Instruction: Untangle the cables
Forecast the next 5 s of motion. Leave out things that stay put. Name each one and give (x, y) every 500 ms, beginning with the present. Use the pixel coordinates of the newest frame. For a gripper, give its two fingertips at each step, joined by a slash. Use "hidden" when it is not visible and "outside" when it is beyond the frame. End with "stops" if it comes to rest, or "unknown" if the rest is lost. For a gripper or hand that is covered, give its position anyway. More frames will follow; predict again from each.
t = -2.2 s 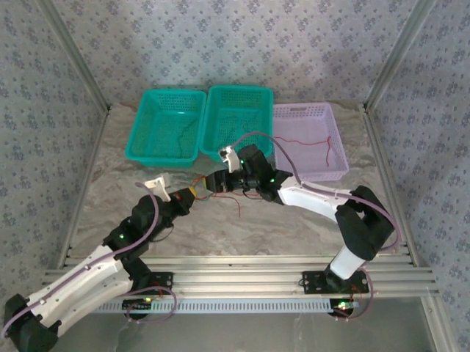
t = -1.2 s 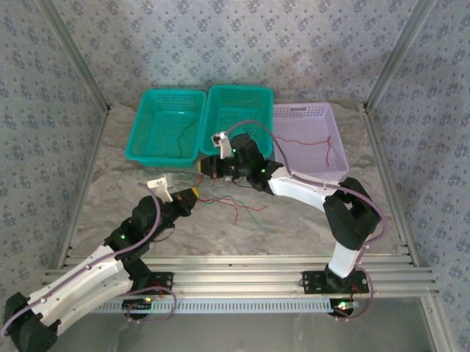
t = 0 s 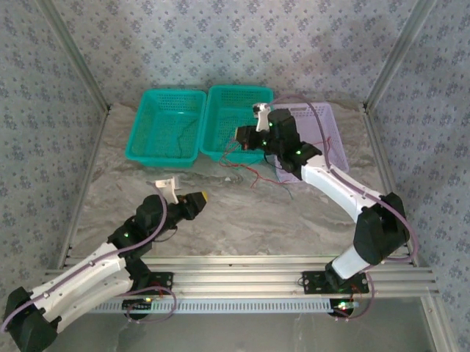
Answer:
long red cable: (244, 163) (239, 169) (234, 175) (229, 180) (229, 180) (228, 183) (224, 175) (212, 172) (198, 164) (185, 153) (176, 156)
green cable: (258, 167) (254, 175) (250, 182) (246, 190) (246, 191) (247, 192) (262, 178) (278, 182) (283, 186) (279, 188) (269, 193)
robot's left gripper: (199, 194)/(205, 193) (210, 192)/(220, 191) (201, 183)/(206, 181) (200, 180)/(203, 178) (203, 180)/(205, 179) (199, 182)/(199, 182) (185, 190)/(185, 190) (163, 183)/(163, 183) (147, 165)/(147, 165) (137, 148)/(137, 148) (127, 134)/(127, 134)
robot's right gripper: (237, 131)/(237, 131) (227, 136)/(227, 136) (219, 142)/(220, 142) (216, 145)/(216, 145) (216, 145)/(216, 145) (225, 139)/(225, 139) (250, 129)/(250, 129) (269, 140)/(269, 140) (284, 144)/(284, 144) (278, 146)/(278, 146) (257, 159)/(257, 159)

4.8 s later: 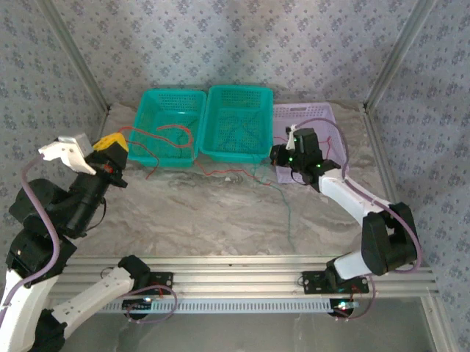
long red cable: (180, 150) (170, 165) (171, 172) (178, 181) (179, 182) (182, 183) (182, 182) (181, 181) (178, 176) (182, 161) (219, 143)
green cable: (274, 191) (262, 197) (255, 192) (239, 191) (229, 194) (228, 195) (228, 195) (228, 195) (230, 195) (237, 193) (244, 197)
robot's left gripper: (123, 134)/(123, 134) (121, 149)/(121, 149) (124, 159)/(124, 159) (140, 159)/(140, 159) (148, 156)/(148, 156) (156, 156)/(156, 156) (161, 157)/(161, 157) (159, 158)/(159, 158) (158, 158)/(158, 158) (127, 141)/(127, 141) (198, 110)/(198, 110)
robot's right gripper: (272, 151)/(272, 151) (240, 161)/(240, 161) (228, 167)/(234, 164) (219, 165)/(227, 159) (201, 175)/(207, 168) (183, 182)/(189, 176) (174, 178)/(181, 174) (172, 179)/(178, 174) (174, 181)/(174, 181) (215, 180)/(215, 180) (237, 159)/(237, 159)

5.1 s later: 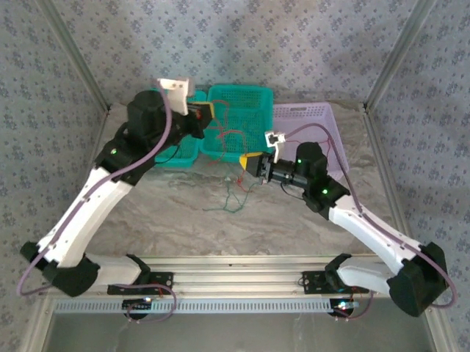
long red cable: (226, 139) (270, 133) (301, 141) (310, 149) (313, 153) (317, 148) (315, 138) (319, 129) (318, 119) (312, 137) (310, 145)
robot's left gripper: (210, 106)/(210, 106) (268, 86)/(268, 86) (307, 102)/(307, 102) (306, 126)/(306, 126) (301, 130)/(313, 132) (297, 104)/(315, 108) (272, 110)/(296, 119) (228, 144)/(254, 151) (195, 173)/(222, 175) (188, 189)/(214, 188) (190, 197)/(214, 195)
robot's right gripper: (241, 159)/(241, 159) (267, 167)/(267, 167) (298, 169)/(298, 169) (314, 169)/(314, 169) (316, 167)/(316, 167) (314, 159)/(314, 159) (314, 136)/(314, 136) (316, 119)/(316, 119) (307, 96)/(307, 96) (301, 125)/(301, 125) (298, 131)/(305, 136)

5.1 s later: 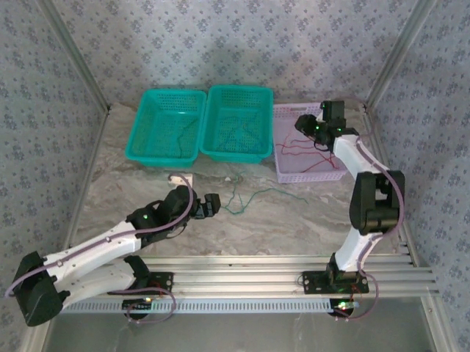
robot's left gripper: (191, 199)/(215, 197) (192, 201)/(216, 199) (192, 202)/(216, 200) (191, 205)/(215, 202) (191, 205)/(215, 203) (192, 206)/(216, 204) (193, 209)/(216, 206) (195, 215)/(217, 211) (197, 211)/(216, 207) (206, 207)/(221, 203) (207, 206)/(217, 203)
robot's right gripper: (299, 124)/(308, 130) (296, 114)/(307, 120) (275, 130)/(284, 133) (280, 131)/(286, 134) (294, 139)/(302, 142) (300, 129)/(310, 135) (305, 117)/(316, 124) (258, 171)/(270, 172) (240, 201)/(250, 199) (236, 200)/(245, 198) (237, 200)/(243, 198)

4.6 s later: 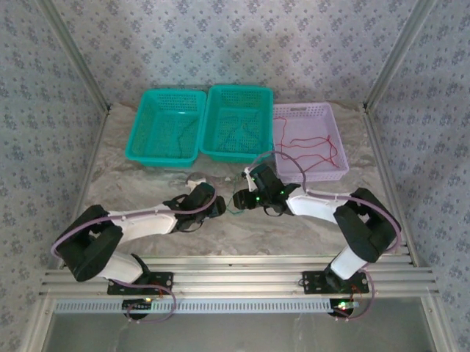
green cable: (250, 197) (250, 197) (252, 197) (258, 196) (261, 199) (250, 199) (248, 198) (245, 197) (240, 196) (234, 189) (252, 195)
thin black cable: (202, 175) (202, 175) (202, 175) (201, 175) (197, 175) (202, 178) (202, 178) (202, 178) (201, 178) (191, 177) (155, 168)
robot's left gripper: (206, 207)/(220, 203) (208, 206)/(216, 203) (212, 203)/(212, 203) (188, 187)/(188, 187) (149, 171)/(152, 170) (192, 192)/(206, 187) (206, 193)/(216, 190) (210, 194)/(212, 194) (207, 192)/(207, 192) (183, 185)/(183, 185) (129, 161)/(130, 161)
robot's right gripper: (235, 200)/(245, 198) (237, 199)/(242, 198) (241, 193)/(241, 193) (258, 186)/(258, 186) (256, 189)/(256, 189) (238, 189)/(238, 189) (234, 188)/(234, 188) (232, 185)/(232, 185) (231, 186)/(231, 186) (239, 180)/(240, 180) (258, 191)/(258, 191)

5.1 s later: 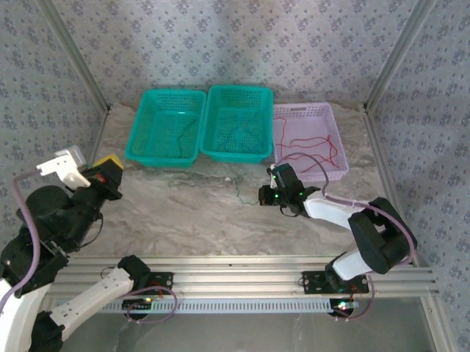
green cable: (257, 197) (251, 197) (235, 186) (230, 168) (226, 149) (225, 135) (231, 137) stops
thin black cable: (147, 166) (140, 147) (149, 136) (154, 136) (159, 138) (163, 139) (164, 139) (163, 139) stops
robot's left gripper: (117, 156)/(117, 156) (123, 127)/(124, 127) (133, 117)/(134, 117) (154, 127)/(155, 127) (159, 140)/(164, 138) (147, 141)/(163, 130) (135, 130)/(156, 114) (127, 144)/(150, 128) (124, 148)/(148, 132) (108, 168)/(134, 152) (113, 177)/(139, 164)
robot's right gripper: (260, 194)/(260, 194) (255, 193)/(255, 193) (248, 181)/(248, 181) (223, 151)/(223, 151) (204, 128)/(204, 128) (197, 120)/(197, 120) (194, 129)/(194, 129) (183, 135)/(190, 135) (179, 132)/(196, 131) (253, 117)/(279, 113) (333, 160)/(362, 167)

